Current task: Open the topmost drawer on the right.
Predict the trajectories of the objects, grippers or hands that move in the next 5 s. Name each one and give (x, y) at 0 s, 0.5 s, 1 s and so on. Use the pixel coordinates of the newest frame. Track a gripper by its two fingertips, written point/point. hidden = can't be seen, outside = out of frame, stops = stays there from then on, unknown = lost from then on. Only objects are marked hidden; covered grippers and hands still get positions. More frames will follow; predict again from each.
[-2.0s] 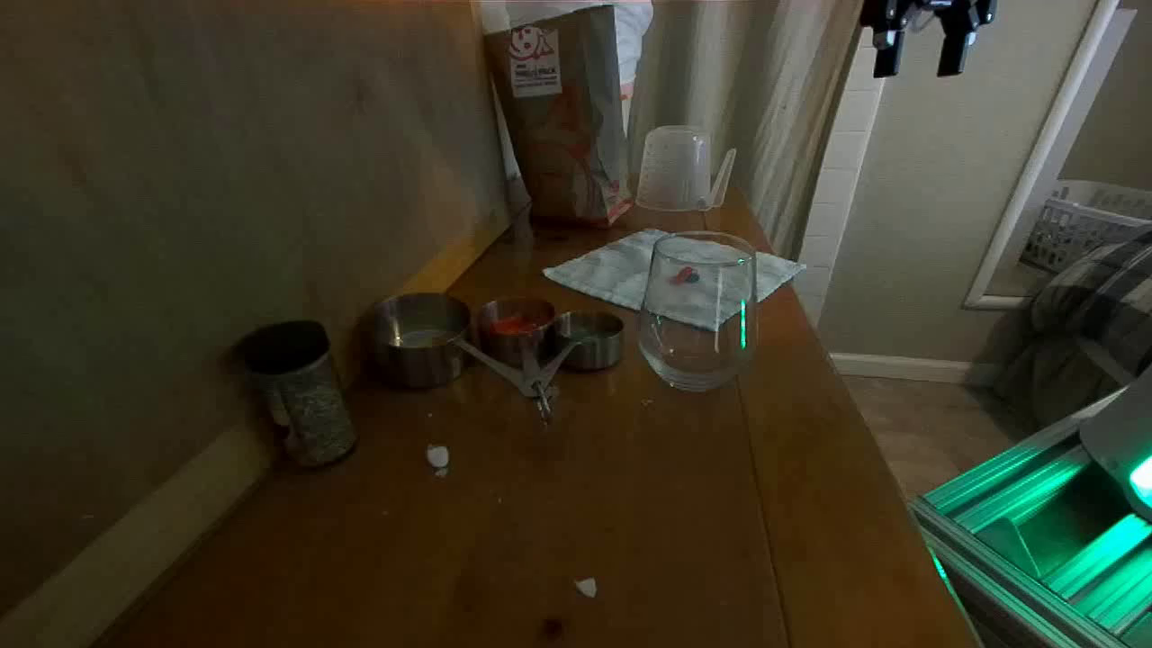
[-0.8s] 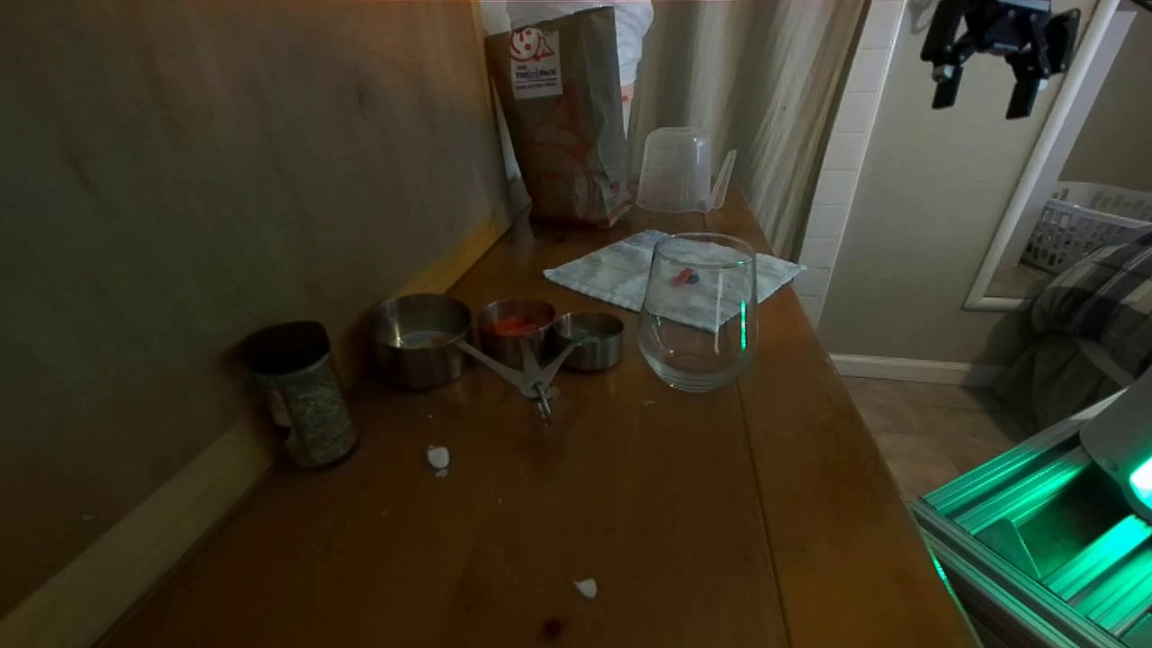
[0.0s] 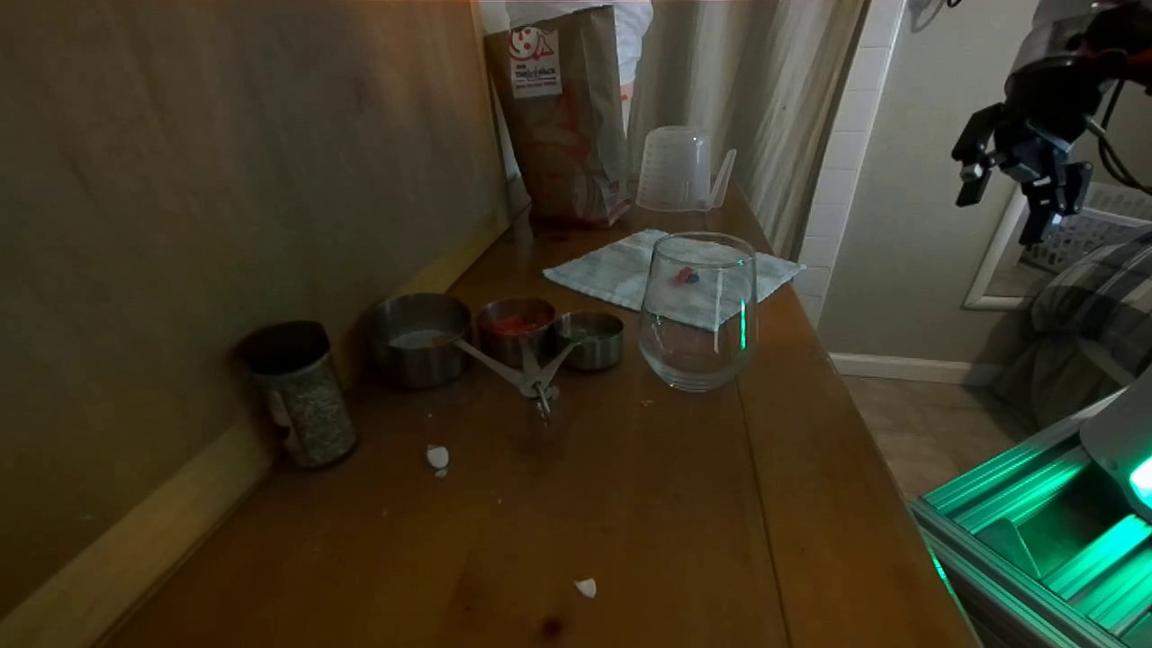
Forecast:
gripper: (1032, 241)/(973, 208) (1031, 243)/(972, 209) (1005, 279)/(950, 238) (953, 307)/(912, 259) (914, 325)/(879, 276) (901, 318)/(869, 266) (865, 317)/(845, 262) (839, 339)/(824, 284) (816, 351)/(805, 295) (798, 360)/(788, 304) (795, 359)/(786, 304)

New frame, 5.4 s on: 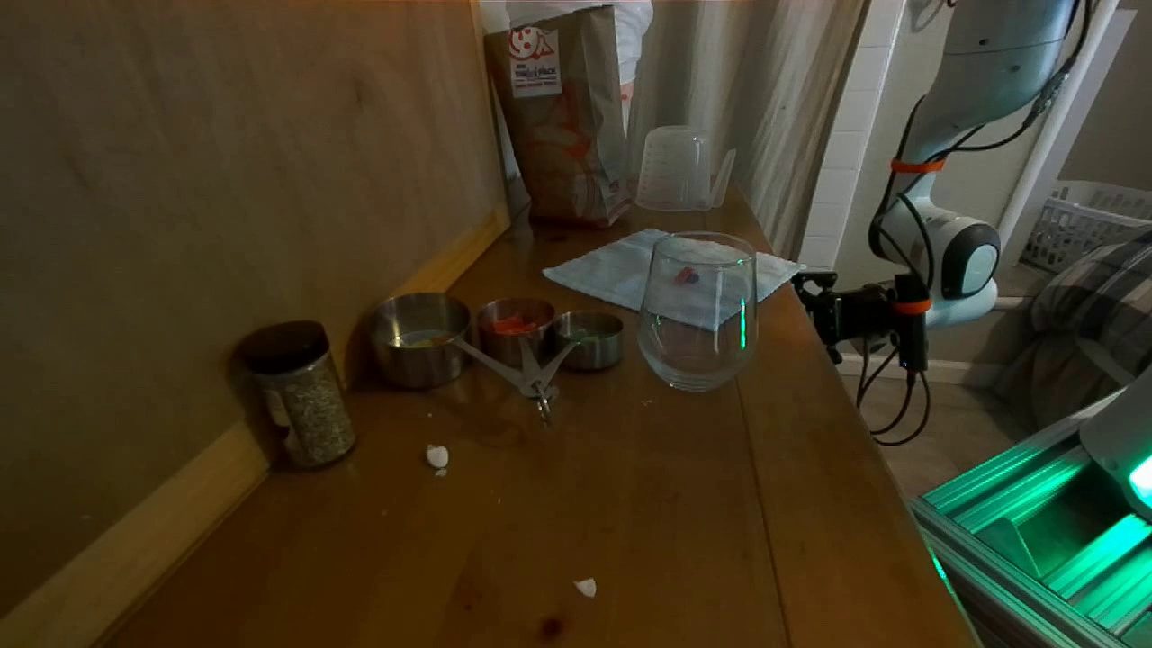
gripper: (778, 358)/(771, 303) (763, 353)/(760, 300) (759, 365)/(756, 313) (746, 368)/(744, 316) (732, 355)/(730, 326) (731, 349)/(730, 337) (731, 355)/(730, 322) (733, 356)/(733, 309) (733, 354)/(732, 328) stops

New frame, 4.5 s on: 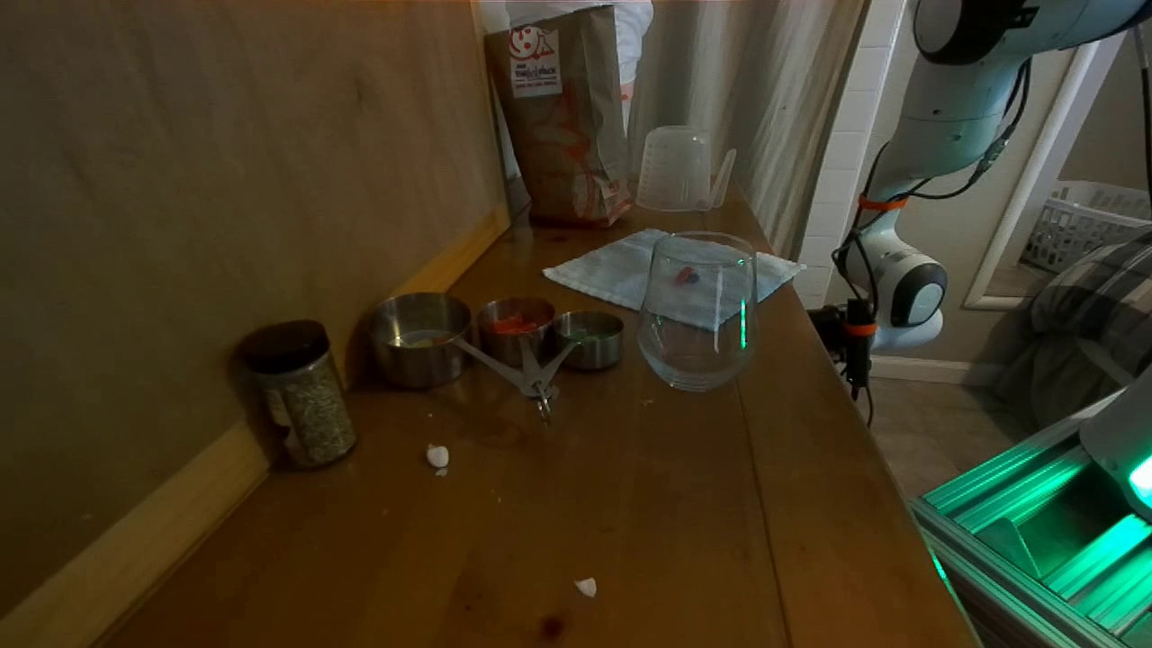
gripper: (733, 354)/(732, 328) (740, 354)/(739, 328) (757, 355)/(755, 329) (778, 352)/(775, 326) (802, 340)/(798, 308) (788, 351)/(785, 301) (766, 354)/(763, 307) (765, 359)/(761, 316) (763, 355)/(761, 327) (767, 351)/(765, 328) (773, 362)/(769, 315)

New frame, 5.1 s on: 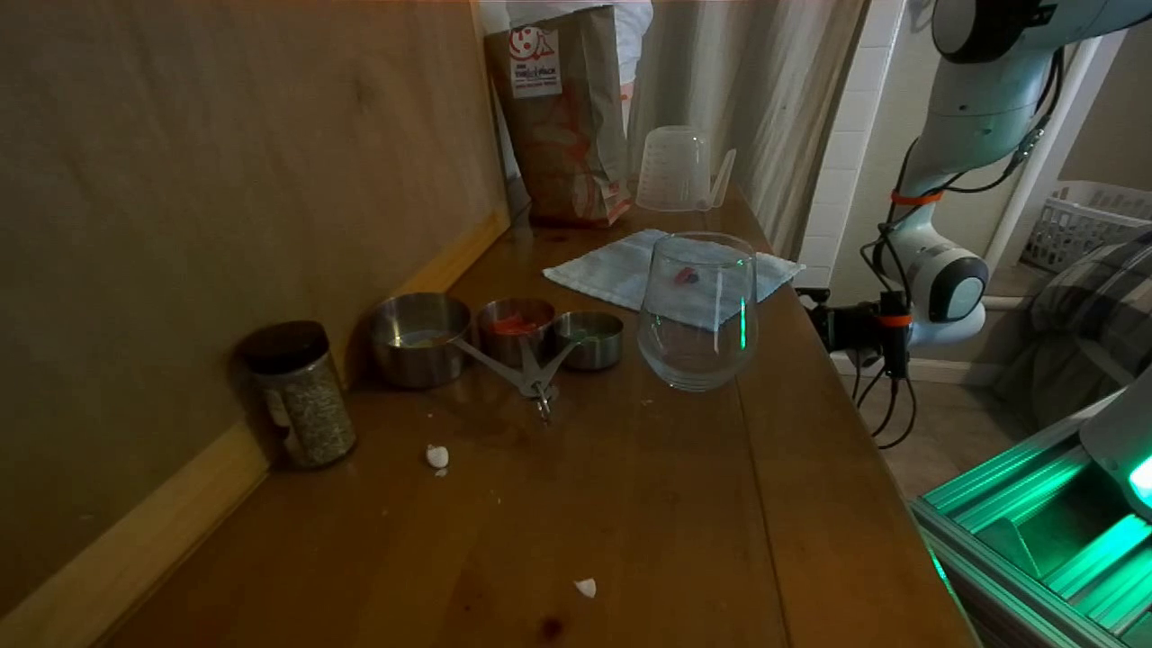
gripper: (773, 363)/(768, 314) (767, 362)/(763, 314) (764, 357)/(761, 322) (763, 356)/(760, 323) (763, 356)/(760, 329) (767, 356)/(764, 329) (785, 357)/(782, 330) (802, 358)/(798, 331) (810, 358)/(806, 331) (820, 358)/(816, 331) (829, 357)/(822, 316)

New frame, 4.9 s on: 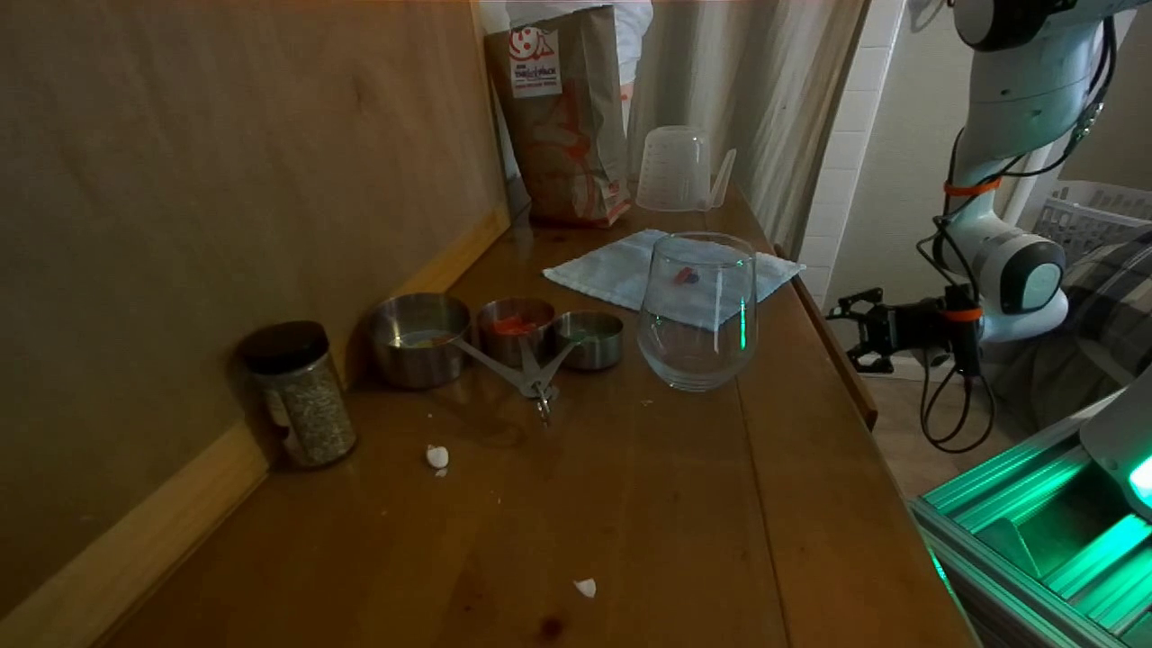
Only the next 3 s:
gripper: (824, 359)/(818, 325) (844, 342)/(836, 290) (847, 334)/(831, 283) (843, 322)/(816, 280) (846, 290)/(814, 253) (854, 255)/(818, 219) (849, 221)/(810, 183)

